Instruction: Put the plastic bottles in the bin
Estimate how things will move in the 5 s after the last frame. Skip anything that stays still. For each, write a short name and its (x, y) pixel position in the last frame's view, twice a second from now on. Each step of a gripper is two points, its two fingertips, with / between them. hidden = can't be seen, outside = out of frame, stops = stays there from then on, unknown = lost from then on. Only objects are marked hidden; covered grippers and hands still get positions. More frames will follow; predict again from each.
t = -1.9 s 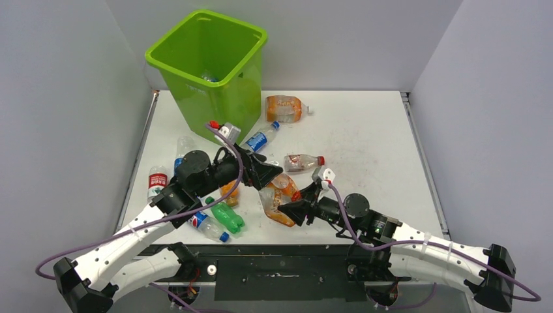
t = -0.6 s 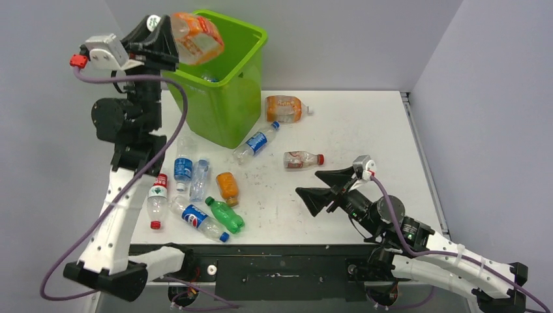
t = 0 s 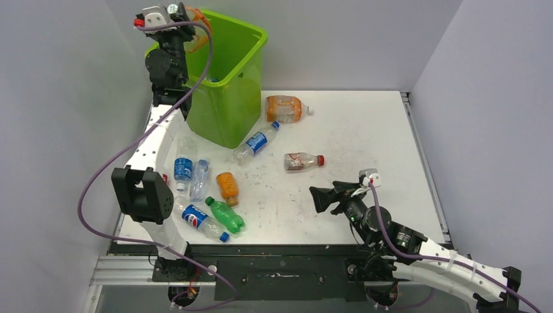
large crushed orange-label bottle: (194, 29) (209, 54) (220, 74) stops
green bottle: (226, 215) (226, 215) (226, 215) (224, 216) (220, 215) (218, 213) (231, 202) (273, 186) (277, 184) stops
robot's left gripper: (164, 6)/(180, 2) (175, 2)/outside (165, 118)/(197, 120) (166, 173)/(193, 168) (170, 173)/(196, 168) (171, 173)/(197, 168) (172, 173)/(198, 168) (220, 172)/(233, 172) (246, 165)/(250, 172) (264, 161)/(275, 169) (270, 163)/(274, 166)
robot's right gripper: (310, 187)/(332, 181) (308, 186)/(331, 181) (278, 199)/(299, 186) (238, 225)/(253, 205) (225, 224)/(240, 204) (230, 224)/(242, 208) (241, 221)/(251, 207) (275, 207)/(288, 196) stops

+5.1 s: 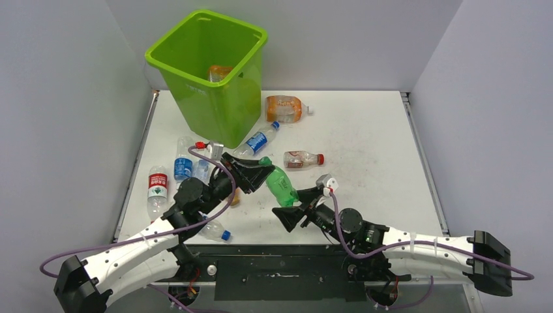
green bottle: (279, 182) (258, 151) (214, 85) (202, 54) hidden hidden hidden hidden hidden hidden hidden
small orange juice bottle: (228, 188) (228, 188) (228, 188) (228, 188) (228, 188) (228, 188) (228, 188) (230, 188) (238, 191) (262, 182) (283, 174)
robot's left gripper: (269, 162)/(273, 165) (246, 134)/(253, 138) (183, 56)/(195, 56) (165, 16)/(196, 5) (194, 89)/(223, 90) (197, 172)/(223, 174) (180, 171)/(207, 169) (180, 171)/(207, 169) (180, 171)/(207, 169) (193, 169)/(217, 170) (256, 182)/(267, 193)
robot's right gripper: (273, 208)/(290, 192) (276, 208)/(293, 187) (295, 198)/(315, 183) (303, 192)/(326, 182) (296, 197)/(320, 187) (269, 192)/(290, 185) (222, 178)/(242, 169) (219, 183)/(238, 172) (221, 186)/(237, 177) (251, 174)/(264, 168) (280, 165)/(289, 159)

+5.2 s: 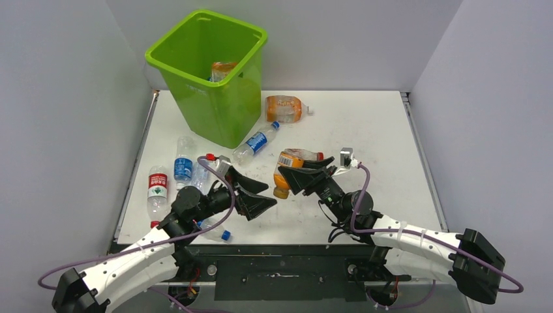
small orange juice bottle: (286, 175) (286, 176) (287, 176) (274, 183) (261, 191) (257, 191) (256, 188) (270, 185) (298, 178) (301, 173) (300, 173)
robot's left gripper: (268, 185)/(276, 199) (280, 186)/(287, 199) (286, 190)/(289, 197) (249, 168)/(255, 181) (245, 177)/(241, 186) (251, 177)/(244, 182) (251, 175)/(245, 180) (252, 156)/(249, 180) (260, 145)/(279, 169) (293, 152)/(302, 160) (300, 155)/(306, 159)
robot's right gripper: (280, 165)/(288, 159) (280, 169)/(287, 161) (278, 175)/(289, 162) (298, 167)/(315, 147) (278, 203)/(292, 182) (260, 209)/(272, 186) (256, 207)/(272, 186) (266, 202)/(277, 187) (289, 195)/(301, 180) (288, 188)/(300, 174) (287, 188)/(299, 174)

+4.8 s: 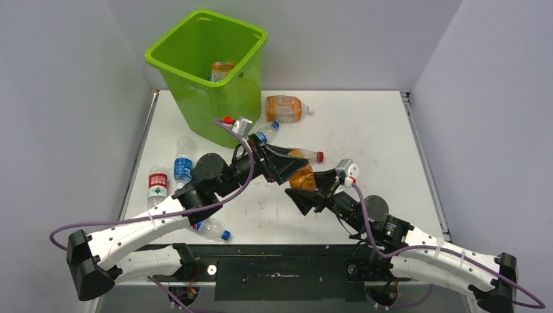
small orange juice bottle: (301, 172) (299, 174) (207, 72) hidden hidden hidden hidden hidden hidden hidden hidden
Pepsi bottle with blue cap: (200, 221) (200, 221) (200, 221) (200, 221) (200, 221) (200, 221) (200, 221) (200, 221) (222, 211) (242, 209) (258, 216)
robot's left gripper: (297, 152)/(307, 159) (297, 155)/(304, 159) (189, 45)/(201, 45) (187, 11)/(212, 3) (197, 40)/(230, 42) (186, 162)/(214, 161) (167, 180)/(191, 173) (168, 180)/(192, 173) (175, 177)/(201, 172) (234, 163)/(252, 188) (266, 196)/(263, 230)
robot's right gripper: (287, 188)/(300, 174) (285, 191)/(302, 172) (312, 183)/(330, 166) (308, 183)/(331, 170) (301, 183)/(323, 173) (258, 215)/(277, 200) (227, 241)/(239, 219) (219, 242)/(228, 220) (241, 231)/(245, 223) (279, 222)/(285, 214) (281, 230)/(286, 221)

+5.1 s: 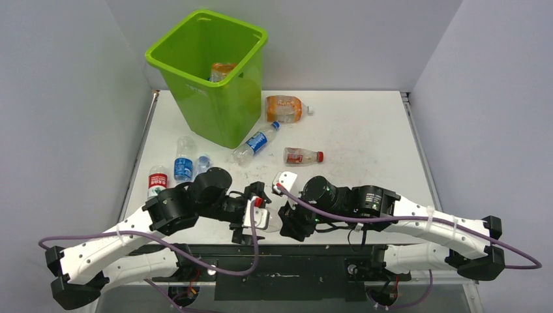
Pepsi bottle with blue cap: (263, 218) (258, 213) (263, 195) (262, 181) (263, 177) (266, 178) (267, 180) (267, 181) (254, 158) (239, 108) (225, 50)
robot's left gripper: (271, 202)/(265, 237) (272, 207)/(270, 224) (273, 181)/(281, 195) (267, 160)/(269, 166) (265, 160)/(268, 167) (226, 130)/(239, 143) (258, 142)/(270, 148) (260, 145)/(265, 149) (240, 124)/(247, 127) (175, 55)/(185, 54) outside
robot's right gripper: (281, 231)/(286, 222) (280, 231)/(288, 213) (305, 213)/(317, 184) (269, 211)/(284, 188) (258, 209)/(266, 196) (267, 211)/(276, 196) (271, 211)/(280, 196) (270, 213)/(282, 194) (277, 210)/(293, 186) (297, 203)/(315, 184) (302, 196)/(323, 184)

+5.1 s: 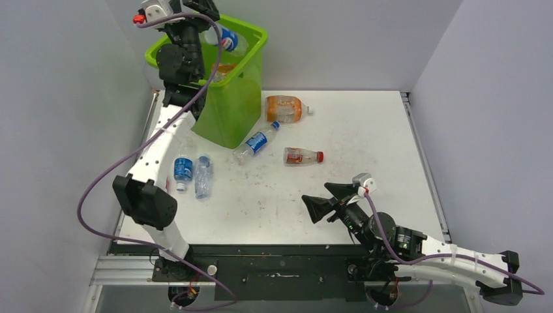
small clear bottle with red cap: (303, 156) (303, 156) (303, 156) (303, 156) (303, 156) (302, 156) (304, 163) (303, 171) (294, 191) (287, 204) (285, 205)
robot's left gripper: outside (215, 31)/(252, 31) (212, 145)/(241, 150) (212, 171)/(237, 171) (210, 171)/(234, 170) (208, 171)/(232, 169) (207, 171)/(231, 169) (207, 171)/(230, 169) (253, 166)/(269, 175) (277, 168)/(289, 180) (289, 178)/(293, 182)
robot's right gripper: (302, 196)/(324, 183) (305, 190)/(328, 183) (301, 174)/(326, 174) (314, 156)/(330, 169) (309, 150)/(318, 168) (305, 146)/(311, 160) (308, 157)/(312, 164) (315, 153)/(322, 154) (295, 189)/(299, 183) (286, 200)/(289, 193) (284, 201)/(287, 193)

